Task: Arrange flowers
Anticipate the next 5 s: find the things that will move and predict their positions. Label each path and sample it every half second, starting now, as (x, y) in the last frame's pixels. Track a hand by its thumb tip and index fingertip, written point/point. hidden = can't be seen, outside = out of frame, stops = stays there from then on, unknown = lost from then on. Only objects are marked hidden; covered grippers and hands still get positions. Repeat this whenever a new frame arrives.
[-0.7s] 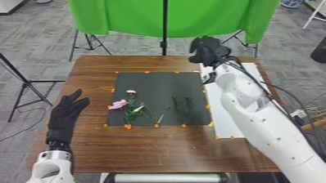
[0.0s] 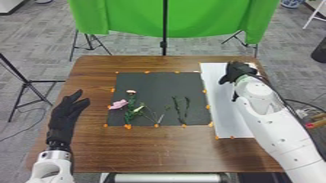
white flower head: hidden hidden hidden hidden (158, 105) (157, 112) stops
light blue flower head: hidden hidden hidden hidden (249, 80) (249, 80) (249, 80) (249, 80) hidden hidden (196, 71)
right hand: (220, 82)/(227, 77) (222, 84)/(225, 81) (206, 89)/(206, 86) (177, 97)/(175, 93) (158, 103)/(156, 98) (165, 93)/(165, 86) (194, 75)/(198, 68) (236, 77)/(243, 73) (244, 83)/(247, 79) (223, 77)/(224, 74) (191, 78)/(192, 72)

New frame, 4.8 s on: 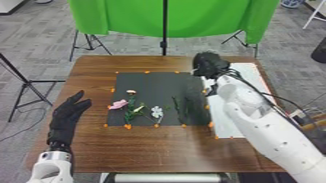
light blue flower head: (196, 71) hidden hidden hidden (180, 94) stops
gray-blue flower head: hidden hidden hidden (236, 75) (236, 75) hidden hidden hidden hidden (195, 105) (195, 105)
right hand: (194, 74)/(194, 69) (187, 82)/(189, 76) (181, 91)/(184, 82) (191, 90)/(196, 82) (225, 77)/(231, 73) (231, 81)/(235, 77) (224, 82)/(226, 79) (204, 89)/(204, 85) (196, 101)/(196, 97) (193, 100)/(197, 93) (227, 74)/(230, 66)

